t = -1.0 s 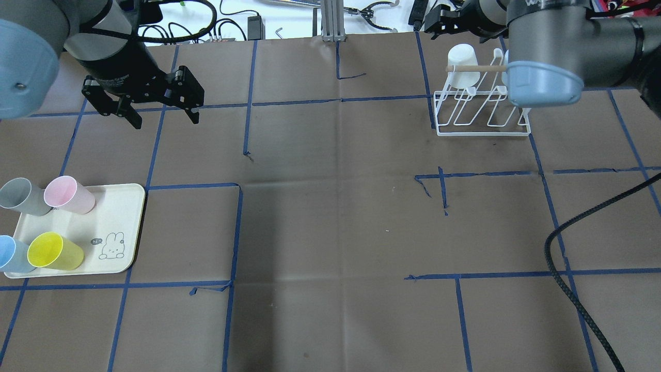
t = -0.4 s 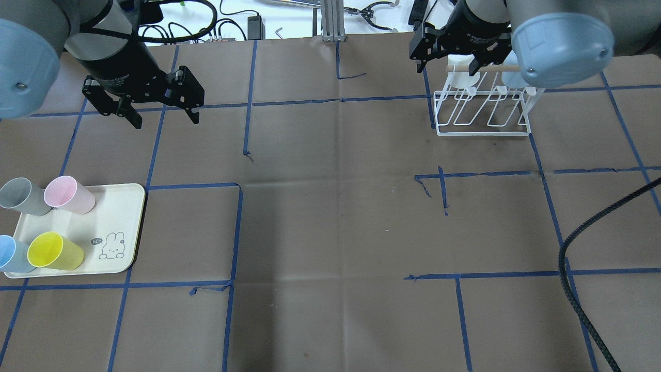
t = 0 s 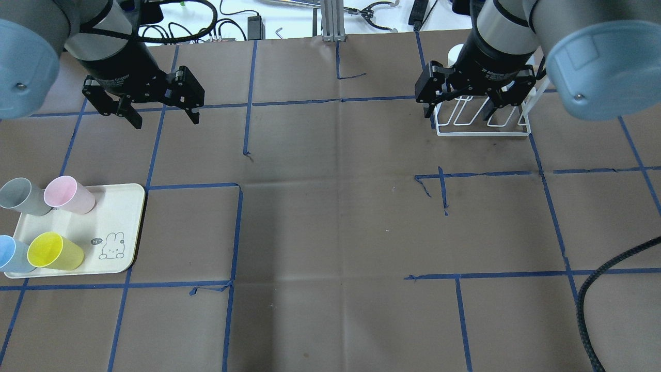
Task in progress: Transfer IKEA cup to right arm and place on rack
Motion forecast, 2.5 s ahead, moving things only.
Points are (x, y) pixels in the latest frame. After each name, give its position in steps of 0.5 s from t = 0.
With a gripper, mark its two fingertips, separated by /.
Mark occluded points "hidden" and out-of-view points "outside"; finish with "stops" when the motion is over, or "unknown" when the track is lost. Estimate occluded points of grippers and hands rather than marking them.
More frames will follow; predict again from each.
robot's right gripper: (429, 117)/(482, 120) (445, 125)/(500, 125) stops

